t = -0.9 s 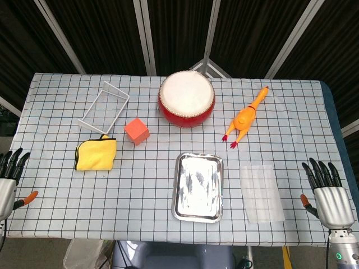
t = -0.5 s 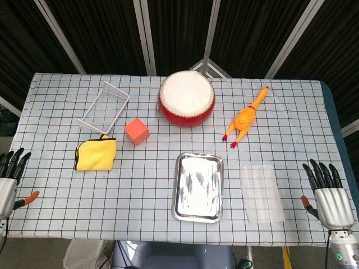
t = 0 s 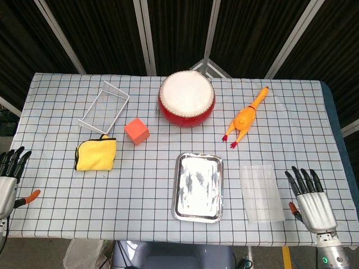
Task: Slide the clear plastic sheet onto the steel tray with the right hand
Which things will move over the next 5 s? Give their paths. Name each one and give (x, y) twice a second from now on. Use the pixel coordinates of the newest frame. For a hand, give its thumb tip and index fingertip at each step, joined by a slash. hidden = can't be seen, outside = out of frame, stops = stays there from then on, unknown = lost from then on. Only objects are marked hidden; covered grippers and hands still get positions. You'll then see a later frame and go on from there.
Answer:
clear plastic sheet: (261, 193) (261, 193) (261, 193) (260, 192) (257, 187) (248, 183) (224, 183) (210, 183) (205, 186) (197, 186) (192, 186)
right robot hand: (291, 203)/(286, 172) (273, 216)/(265, 187) (281, 221)/(273, 192) (279, 220)/(272, 197) (272, 215)/(268, 199) (263, 208)/(262, 199) (246, 200)/(247, 195) (231, 204)/(232, 199) (223, 209)/(224, 204) (216, 211)/(213, 200) (219, 211)/(212, 193)

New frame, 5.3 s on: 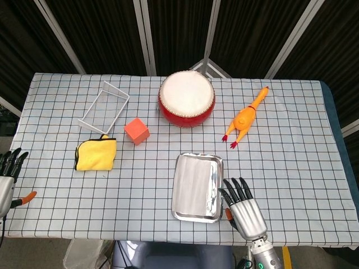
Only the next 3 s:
left robot hand: (36, 192)/(27, 152) (33, 192)/(25, 153) (28, 191)/(18, 151) stops
right robot hand: (227, 210)/(219, 189) (230, 214)/(219, 195) (215, 211)/(206, 195) (206, 210)/(197, 193) (206, 210)/(197, 194) (209, 210)/(200, 195) (210, 211)/(201, 197)

